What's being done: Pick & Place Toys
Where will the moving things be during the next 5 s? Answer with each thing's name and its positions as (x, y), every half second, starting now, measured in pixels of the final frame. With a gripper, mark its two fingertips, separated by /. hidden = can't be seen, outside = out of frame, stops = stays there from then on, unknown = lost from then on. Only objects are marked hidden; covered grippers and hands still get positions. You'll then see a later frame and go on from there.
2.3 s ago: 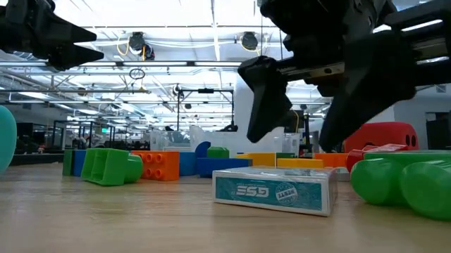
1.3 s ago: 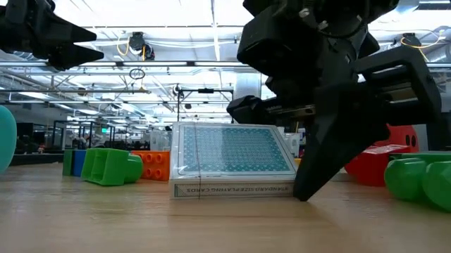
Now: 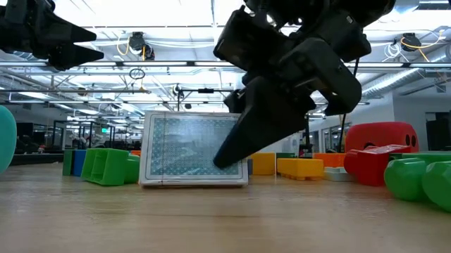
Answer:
teal playing card box: (195, 149) (210, 107) (248, 66) (252, 85) (248, 78) (240, 56) (239, 55) (233, 52) (215, 64) (190, 105) (181, 132)
robot's left gripper: (104, 54)/(97, 36) (104, 53)/(97, 37) (105, 47)/(94, 33) outside (106, 18)/outside (163, 40)/(156, 13) (226, 50)/(231, 32) (233, 52)/(235, 45) (196, 37)/(197, 34) (184, 96)/(186, 94) (186, 129)/(188, 127)
robot's right gripper: (228, 157)/(223, 156) (245, 124)/(243, 124) (268, 84)/(267, 85) (267, 97)/(267, 98) (262, 91)/(262, 91) (251, 70)/(251, 71) (249, 66)/(248, 67) (250, 70)/(249, 71) (263, 77)/(265, 80) (265, 67)/(266, 71) (265, 67)/(266, 71)

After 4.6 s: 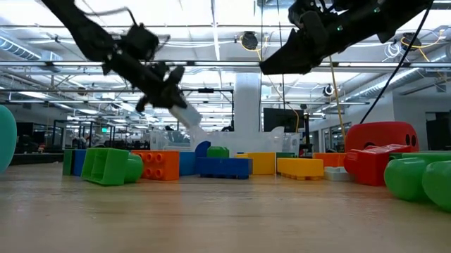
teal playing card box: (185, 113) (180, 137) hidden hidden hidden hidden hidden hidden hidden hidden hidden
red foam die: (381, 148) (381, 148) (381, 148) (381, 148) (381, 148) (381, 148) (381, 148) (381, 148) (379, 147) (376, 146) (335, 121)
robot's left gripper: (184, 108)/(186, 106) (184, 132)/(186, 129) (179, 131)/(192, 120) (179, 81)/(189, 67) (170, 61)/(177, 43) (165, 67)/(173, 51) (161, 73)/(171, 60) stops
robot's right gripper: (265, 67)/(266, 71) (265, 67)/(266, 71) (265, 67)/(266, 71) (266, 68)/(267, 72) (265, 67)/(266, 72) (273, 71)/(274, 75) (330, 41)/(303, 51) (423, 120)/(377, 105) (397, 140)/(369, 125) (395, 143)/(382, 136) (355, 101)/(348, 100)

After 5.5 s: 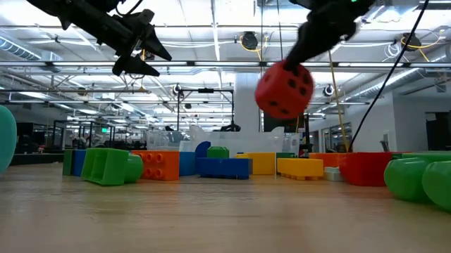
red foam die: (284, 91) (271, 108) (259, 126) (252, 139) (253, 145) stops
robot's left gripper: (161, 74)/(172, 59) (161, 74)/(171, 60) (161, 74)/(172, 59) (160, 73)/(171, 60) (160, 75)/(170, 62) (147, 48)/(151, 30) (148, 53)/(156, 41) (150, 62)/(159, 52) stops
robot's right gripper: (286, 66)/(285, 66) (250, 75)/(251, 74) (251, 112)/(252, 109) (248, 119)/(249, 115) (243, 109)/(247, 101) (255, 59)/(260, 58) (283, 110)/(284, 109) (292, 127)/(292, 127) (284, 136)/(284, 136) (256, 113)/(256, 113) (271, 123)/(271, 123)

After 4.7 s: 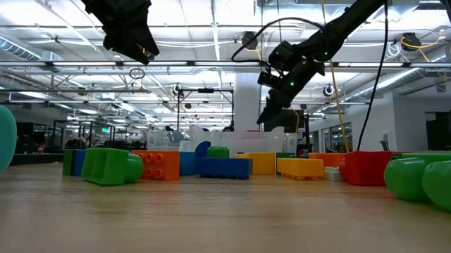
red foam die: (253, 146) (251, 146) (247, 146) (243, 146) (243, 146) (239, 146) (230, 144) stops
translucent plastic bin: (237, 147) (237, 147) (237, 147) (237, 147) (237, 147) (234, 147) (224, 146) stops
clear plastic bin: (178, 146) (178, 146) (174, 146) (170, 146) (170, 146) (169, 146) (163, 146) stops
robot's left gripper: (150, 64)/(159, 55) (151, 63)/(160, 54) (151, 63)/(161, 54) (151, 63)/(161, 54) (152, 62)/(161, 53) (152, 62)/(161, 53) (152, 62)/(161, 53) (154, 56)/(155, 42) (64, 59)/(30, 31) outside outside
robot's right gripper: (263, 119)/(263, 119) (272, 133)/(272, 133) (256, 130)/(256, 130) (261, 128)/(261, 128) (255, 128)/(255, 128) (261, 134)/(261, 134) (247, 130)/(247, 130) (249, 118)/(249, 118) (259, 76)/(259, 76) (264, 71)/(264, 71) (264, 70)/(264, 70)

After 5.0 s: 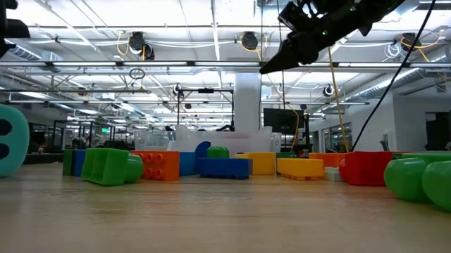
teal foam die: (4, 140) (12, 139) (30, 131) (88, 91) (147, 52) (175, 35) (184, 34) (192, 33) (219, 61) (251, 96) (259, 124)
robot's left gripper: outside outside (1, 114)/outside (61, 51)/(55, 51) (138, 16)/(138, 14) (179, 19)/(179, 18) (195, 13)/(195, 12) (198, 11)/(199, 9) outside outside (186, 2)/outside
robot's right gripper: (264, 70)/(264, 70) (264, 70)/(264, 70) (264, 70)/(264, 70) (263, 69)/(263, 69) (244, 29)/(240, 26) (217, 46)/(222, 29) (215, 40)/(219, 30) (215, 36)/(217, 33) (231, 25)/(231, 25) (271, 80)/(271, 80) (275, 115)/(275, 115)

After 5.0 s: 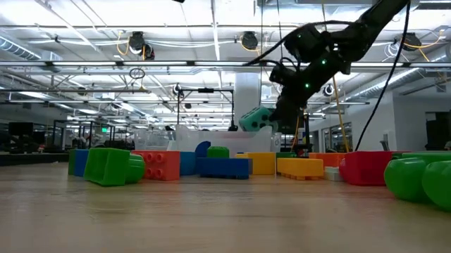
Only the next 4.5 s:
teal foam die: (259, 124) (262, 129) (262, 129) (259, 136) (255, 144) stops
robot's left gripper: (186, 2)/outside (186, 3)/outside (185, 3)/outside (184, 6)/(188, 1) (184, 7)/(188, 1) (181, 3)/outside outside (103, 7)/outside (155, 56)/(149, 47) (163, 80)/(163, 73)
robot's right gripper: (275, 115)/(275, 115) (277, 116)/(278, 114) (266, 82)/(272, 79) (266, 111)/(267, 111) (275, 122)/(275, 122) (267, 103)/(267, 103) (256, 91)/(256, 91) (259, 89)/(259, 89) (288, 73)/(287, 74) (393, 99)/(360, 111)

